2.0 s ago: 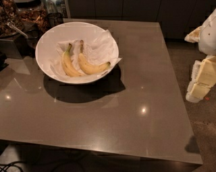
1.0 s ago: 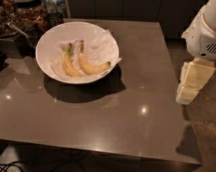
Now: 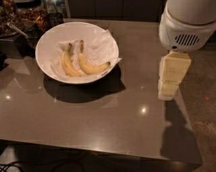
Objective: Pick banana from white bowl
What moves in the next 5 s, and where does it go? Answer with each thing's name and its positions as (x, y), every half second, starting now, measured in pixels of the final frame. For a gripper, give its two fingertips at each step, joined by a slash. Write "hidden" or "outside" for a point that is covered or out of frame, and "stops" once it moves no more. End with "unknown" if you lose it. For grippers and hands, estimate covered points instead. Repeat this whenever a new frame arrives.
robot gripper: (165, 98)/(169, 35) (148, 89)/(158, 33) (134, 83)/(149, 32) (123, 77)/(144, 31) (115, 74)/(140, 32) (109, 69)/(134, 34) (110, 63)/(126, 41) (97, 63)/(114, 38) (89, 65)/(101, 43) (86, 63)/(98, 44) (84, 60)/(95, 42)

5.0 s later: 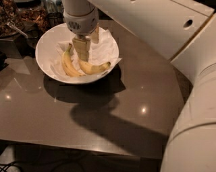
robot gripper: (84, 60)/(95, 42) (83, 62)/(93, 45) (81, 63)/(91, 47) (80, 65)/(90, 49) (80, 66)/(91, 50) (80, 67)/(92, 52) (82, 70)/(94, 55) (83, 72)/(94, 59) (84, 73)/(93, 62) (85, 72)/(92, 63) (86, 72)/(91, 65)

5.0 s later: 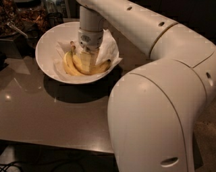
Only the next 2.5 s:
yellow banana with brown stem: (89, 65) (85, 63) (82, 60) (81, 59) (83, 60) (86, 61)
robot gripper: (86, 72)/(91, 65) (84, 69)/(89, 62) (82, 66)/(87, 59) (82, 65)/(87, 58) (86, 67)/(90, 59) (89, 68)/(94, 61)

